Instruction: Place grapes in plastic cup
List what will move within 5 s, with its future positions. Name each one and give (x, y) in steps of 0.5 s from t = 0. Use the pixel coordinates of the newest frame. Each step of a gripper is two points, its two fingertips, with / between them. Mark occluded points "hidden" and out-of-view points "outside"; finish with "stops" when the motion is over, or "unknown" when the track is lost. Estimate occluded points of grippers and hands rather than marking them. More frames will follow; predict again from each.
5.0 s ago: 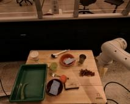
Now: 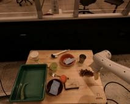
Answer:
bunch of dark red grapes: (87, 73) (86, 73) (86, 72) (86, 72) (86, 72) (86, 72) (86, 71) (86, 71) stops
robot's right gripper: (95, 80)/(88, 68) (94, 80)/(88, 68) (93, 81)/(87, 69) (93, 81)/(87, 69) (93, 81)/(86, 70) (93, 81)/(87, 70) (92, 80)/(87, 72) (91, 78)/(89, 74) (91, 76)/(90, 75) (91, 74)/(90, 73) (89, 70)/(88, 70)

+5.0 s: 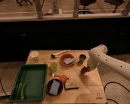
bunch of dark red grapes: (86, 70) (85, 69) (83, 69) (82, 68) (81, 68) (80, 67) (79, 66) (78, 66) (77, 65) (76, 65) (75, 64)
robot's right gripper: (89, 70)/(88, 70) (86, 67)/(86, 66) (84, 65)/(84, 64) (81, 65)/(80, 63) (79, 64)/(79, 63) (78, 64)/(77, 63) (77, 64)/(77, 63) (77, 64)/(76, 63) (77, 63)/(76, 63) stops

